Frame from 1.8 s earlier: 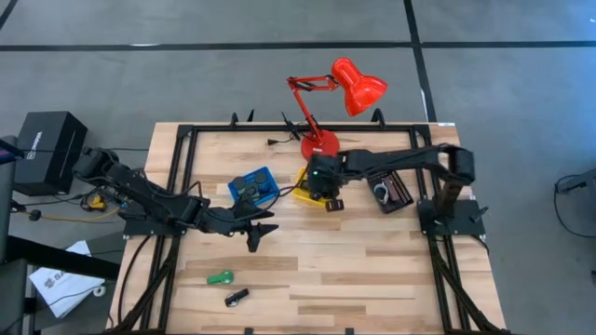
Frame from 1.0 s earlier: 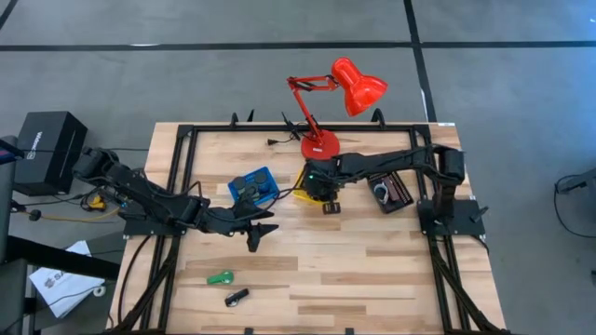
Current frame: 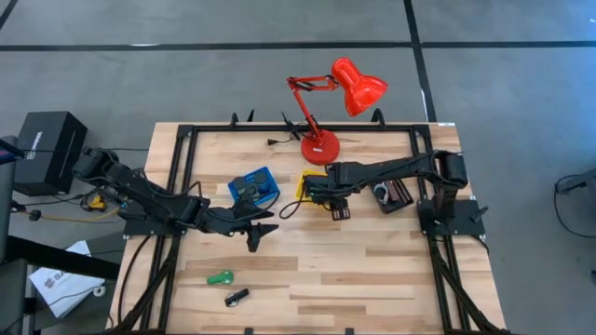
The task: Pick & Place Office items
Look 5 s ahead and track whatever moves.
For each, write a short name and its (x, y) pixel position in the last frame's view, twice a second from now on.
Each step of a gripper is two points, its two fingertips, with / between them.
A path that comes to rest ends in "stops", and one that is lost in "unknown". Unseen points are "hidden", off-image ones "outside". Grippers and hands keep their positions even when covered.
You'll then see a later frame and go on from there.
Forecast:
robot's left gripper: (274, 215)/(278, 226) (274, 215)/(278, 226) (274, 215)/(278, 226) (274, 215)/(278, 226) (275, 214)/(279, 225) (279, 217)/(281, 230) (288, 240)/(287, 257) (293, 253)/(293, 270) (258, 288)/(259, 299) (243, 284)/(246, 294) (237, 283)/(242, 299)
robot's right gripper: (334, 199)/(333, 188) (340, 207)/(337, 196) (351, 212)/(350, 200) (364, 241)/(361, 228) (370, 244)/(369, 231) (360, 248)/(357, 235) (355, 242)/(351, 230) (351, 233)/(349, 221) stops

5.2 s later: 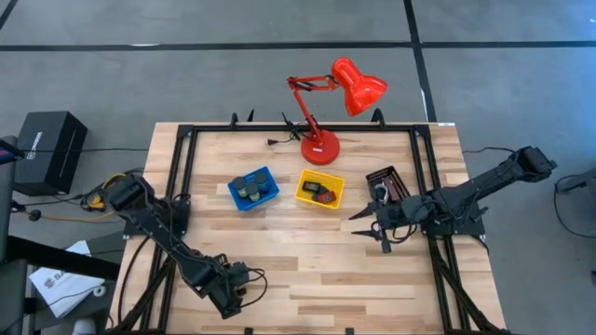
black coiled cable: hidden hidden (278, 268) (322, 252) (325, 252) (329, 251) (330, 251) (329, 250) (324, 245) (333, 232) (356, 211)
robot's left gripper: (233, 282)/(237, 298) (239, 287)/(241, 296) (274, 277)/(274, 280) (299, 256)/(299, 257) (308, 248)/(307, 256) (286, 222)/(286, 229) (272, 213)/(274, 219) stops
robot's right gripper: (351, 233)/(349, 221) (351, 233)/(349, 220) (351, 233)/(349, 220) (351, 233)/(349, 220) (347, 243)/(344, 231) (334, 260)/(330, 249) (334, 268)/(330, 257) (330, 265)/(328, 261) (320, 261)/(320, 260) (326, 244)/(326, 243) (358, 223)/(358, 222)

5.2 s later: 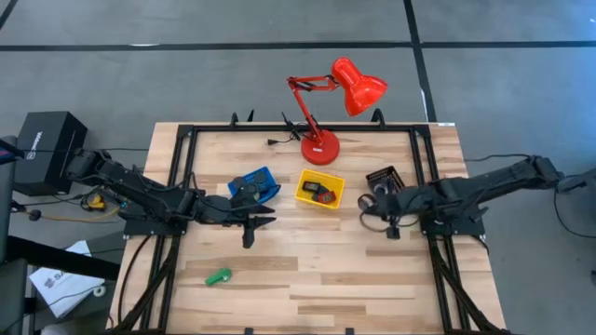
black coiled cable: (367, 202) (378, 198) (386, 195) (384, 193) (383, 192) hidden hidden hidden hidden hidden hidden
robot's right gripper: (364, 214)/(364, 212) (374, 191)/(374, 190) (380, 177)/(380, 176) (378, 173)/(379, 172) (375, 180)/(376, 179) (370, 188)/(374, 185) (371, 186)/(377, 180) (379, 190)/(383, 186) (382, 191)/(382, 190) (374, 189)/(374, 189) (381, 191)/(381, 191)

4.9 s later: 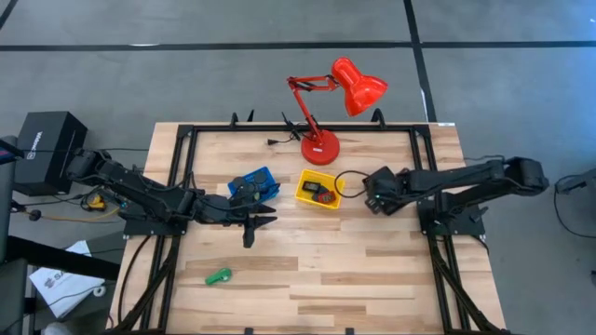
robot's left gripper: (276, 211)/(277, 217) (276, 211)/(277, 217) (276, 211)/(277, 217) (276, 211)/(277, 217) (276, 211)/(277, 217) (276, 210)/(277, 217) (280, 212)/(280, 219) (277, 210)/(277, 218) (247, 239)/(247, 241) (234, 241)/(235, 247) (222, 247)/(221, 256)
robot's right gripper: (380, 189)/(380, 189) (382, 189)/(382, 189) (386, 182)/(386, 182) (385, 182)/(385, 182) (361, 190)/(361, 190) (350, 218)/(350, 218) (339, 208)/(339, 208) stops

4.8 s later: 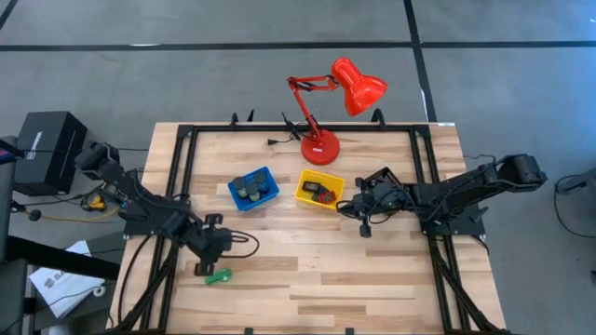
green correction tape dispenser: (219, 276) (219, 276) (219, 276) (219, 276) (219, 276) (219, 276) (221, 279) (222, 278) (224, 275) (234, 262) (257, 239)
robot's left gripper: (226, 246)/(224, 256) (228, 252)/(227, 261) (221, 266)/(221, 274) (217, 269)/(219, 276) (214, 271)/(218, 281) (213, 272)/(217, 283) (216, 280)/(217, 288) (216, 281)/(216, 284) (221, 278)/(221, 281) (239, 259)/(239, 262) (261, 227)/(261, 231)

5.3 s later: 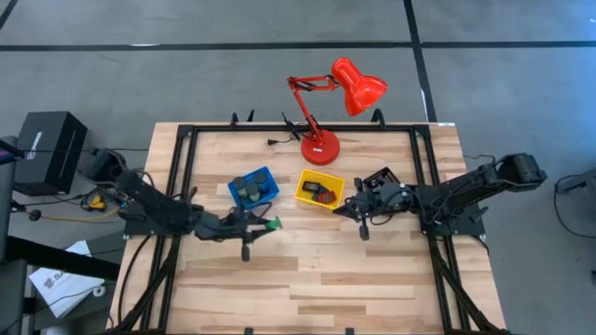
green correction tape dispenser: (271, 225) (278, 235) (285, 245) (290, 248) (291, 245) (293, 243) (294, 241) (296, 235) (300, 225) (318, 210) (340, 195)
robot's left gripper: (274, 223)/(274, 227) (292, 235)/(292, 239) (292, 242)/(291, 247) (293, 244)/(291, 249) (292, 246)/(290, 251) (294, 241)/(292, 245) (296, 234)/(294, 241) (298, 224)/(295, 238) (298, 215)/(297, 229) stops
robot's right gripper: (332, 212)/(332, 212) (332, 215)/(332, 215) (329, 227)/(326, 219) (304, 251)/(297, 240) (300, 257)/(293, 248) (298, 256)/(294, 251) (295, 249)/(295, 249) (295, 245)/(294, 245) (295, 233)/(294, 232) (311, 226)/(311, 226) (350, 195)/(350, 195)

